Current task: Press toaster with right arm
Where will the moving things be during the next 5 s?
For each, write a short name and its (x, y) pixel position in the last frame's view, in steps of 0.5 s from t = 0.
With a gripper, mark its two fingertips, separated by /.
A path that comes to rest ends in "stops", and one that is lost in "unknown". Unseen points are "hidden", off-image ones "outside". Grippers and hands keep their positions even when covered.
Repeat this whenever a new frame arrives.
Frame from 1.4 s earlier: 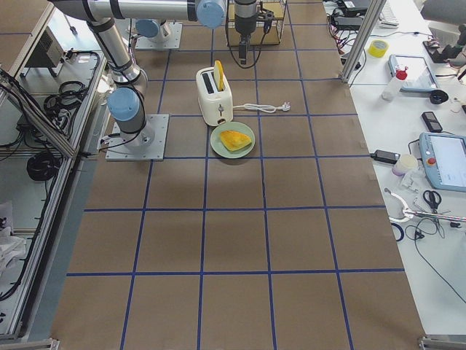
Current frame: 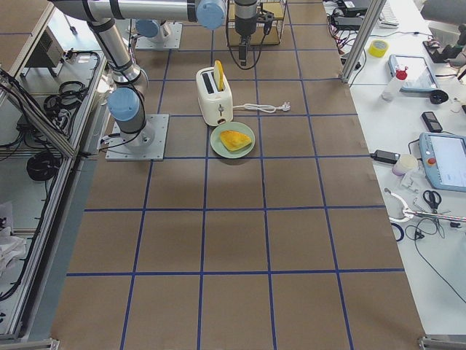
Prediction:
black robot gripper: (242, 66)/(244, 66) (243, 66)/(244, 66) (243, 67)/(245, 67) (244, 67)/(246, 67) (244, 71)/(246, 71) (240, 82)/(241, 82) (235, 93)/(236, 93) (231, 100)/(232, 100) (227, 104)/(229, 104) (224, 108)/(225, 108) (222, 111)/(223, 111)

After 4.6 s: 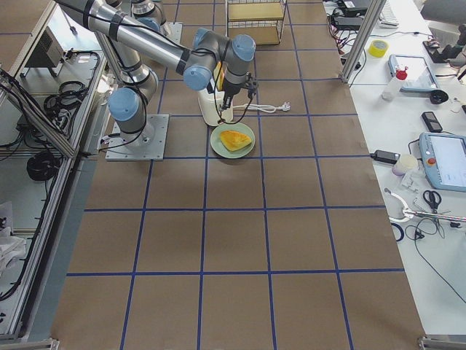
black robot gripper: (223, 109)/(224, 109) (221, 111)/(223, 111) (222, 113)/(224, 113) (224, 114)/(225, 114) (225, 114)/(227, 114) (228, 114)/(229, 114) (234, 112)/(235, 112) (244, 100)/(245, 100) (244, 89)/(246, 89) (242, 79)/(244, 79) (240, 70)/(241, 70)

